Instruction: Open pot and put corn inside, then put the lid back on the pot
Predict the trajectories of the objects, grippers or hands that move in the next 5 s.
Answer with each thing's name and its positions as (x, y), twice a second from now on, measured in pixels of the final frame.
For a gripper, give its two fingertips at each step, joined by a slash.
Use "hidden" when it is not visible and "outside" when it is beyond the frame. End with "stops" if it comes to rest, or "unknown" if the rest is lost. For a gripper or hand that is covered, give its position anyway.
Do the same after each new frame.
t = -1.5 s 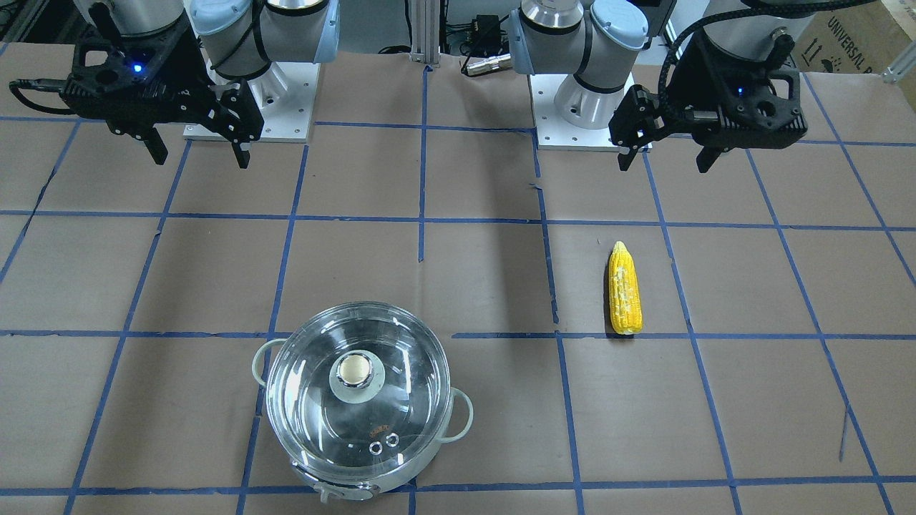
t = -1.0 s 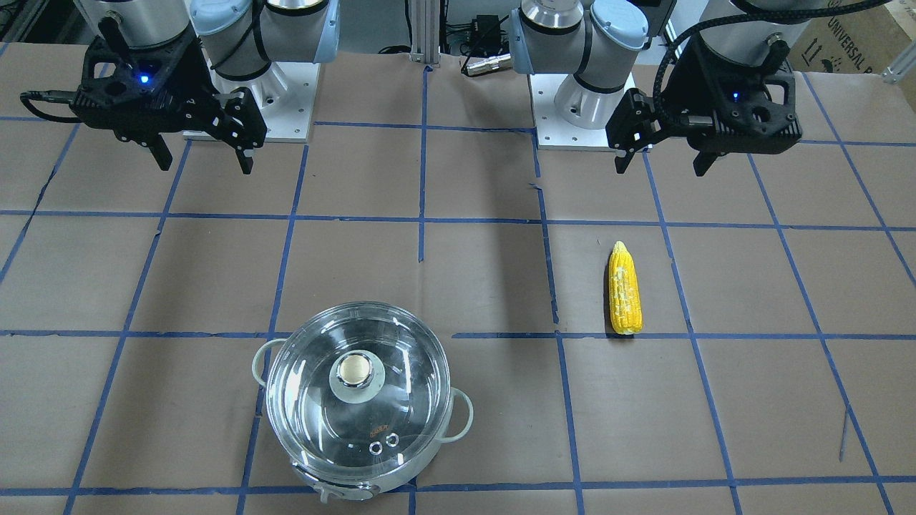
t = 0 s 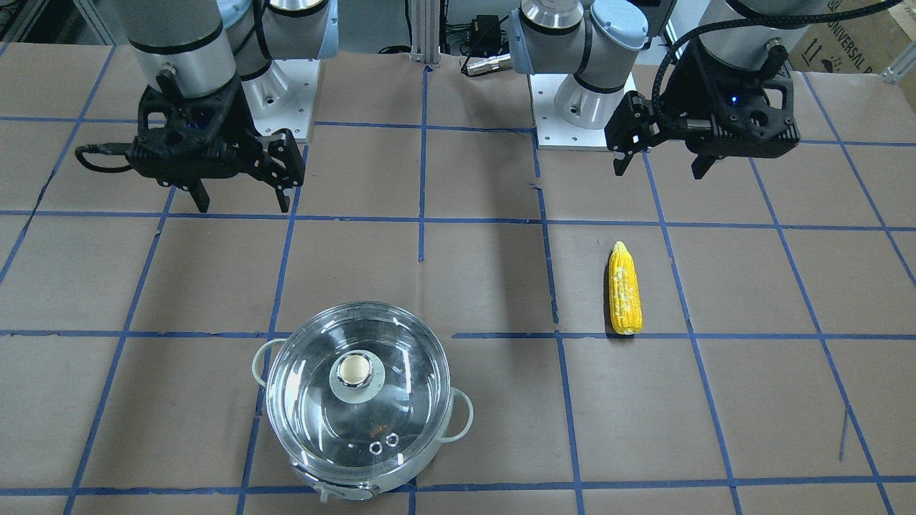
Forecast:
glass pot lid: (358, 389) (358, 389) (358, 389) (357, 389) (355, 390) (353, 391) (346, 393) (182, 365) (86, 354) (21, 352) (29, 349)
robot's left gripper: (691, 174)/(620, 172) (692, 175)/(620, 172) (693, 175)/(622, 172) (694, 174)/(622, 172) (693, 174)/(622, 171) (693, 175)/(621, 172) (693, 174)/(622, 171) (693, 177)/(622, 174) (685, 247)/(622, 239) (679, 288)/(627, 279) (655, 293)/(608, 286)
robot's right gripper: (283, 212)/(208, 211) (336, 300)/(262, 302) (370, 370)/(299, 376) (381, 375)/(312, 380) (378, 376)/(316, 381) (365, 382)/(329, 385) (362, 384)/(321, 388) (217, 345)/(166, 351) (31, 331)/outside (7, 336)/outside (20, 341)/outside

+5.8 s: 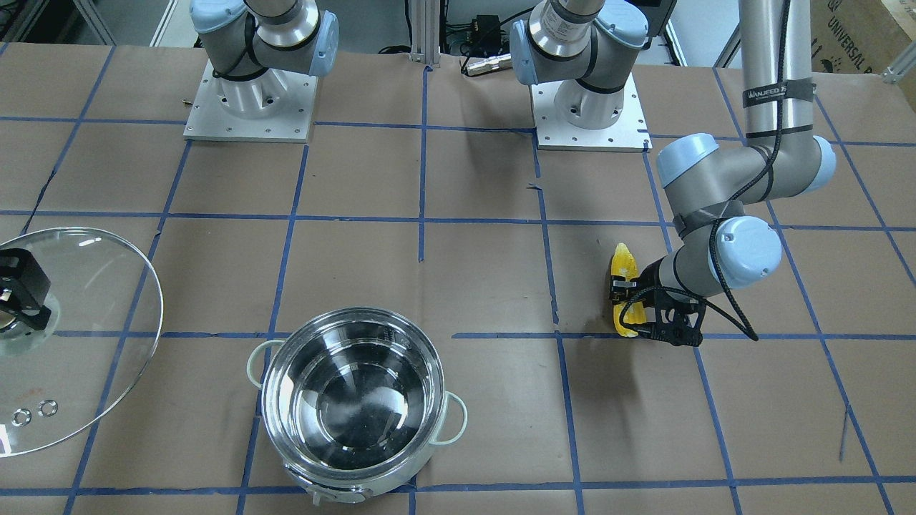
glass pot lid: (43, 343) (46, 345) (49, 347) (55, 351) (83, 348) (116, 344) (148, 346) (178, 356) (209, 365) (251, 370) (298, 373)
yellow corn cob: (625, 290) (602, 311) (553, 338) (412, 379) (378, 394) (373, 404) stops
robot's left gripper: (641, 303)/(613, 298) (634, 314)/(619, 312) (568, 352)/(550, 349) (436, 380)/(419, 376) (387, 386)/(371, 382) (376, 412)/(354, 407) (404, 417)/(339, 402) (471, 392)/(401, 378) (603, 330)/(525, 321) (662, 239)/(587, 230) (669, 185)/(597, 180)
robot's right gripper: (34, 324)/outside (41, 326)/outside (40, 328)/outside (47, 334)/outside (59, 336)/(8, 338) (105, 328)/(55, 329) (145, 330)/(97, 330) (159, 335)/(112, 334) (205, 351)/(160, 350) (273, 362)/(231, 359) (312, 362)/(272, 358)

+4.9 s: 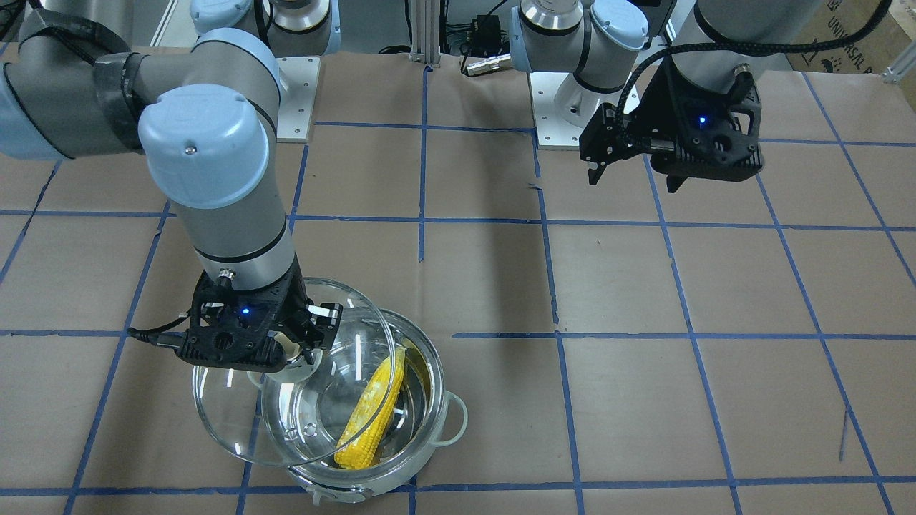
glass pot lid: (295, 372) (320, 381) (336, 386) (343, 387) (352, 389) stops
robot's right gripper: (308, 362)/(268, 358) (339, 374)/(301, 371) (346, 379)/(308, 375) (361, 383)/(324, 379) (366, 385)/(329, 382) (364, 389)/(328, 386) (368, 397)/(311, 395) (364, 389)/(290, 387) (298, 344)/(213, 347) (245, 256)/(158, 259) (226, 215)/(145, 215)

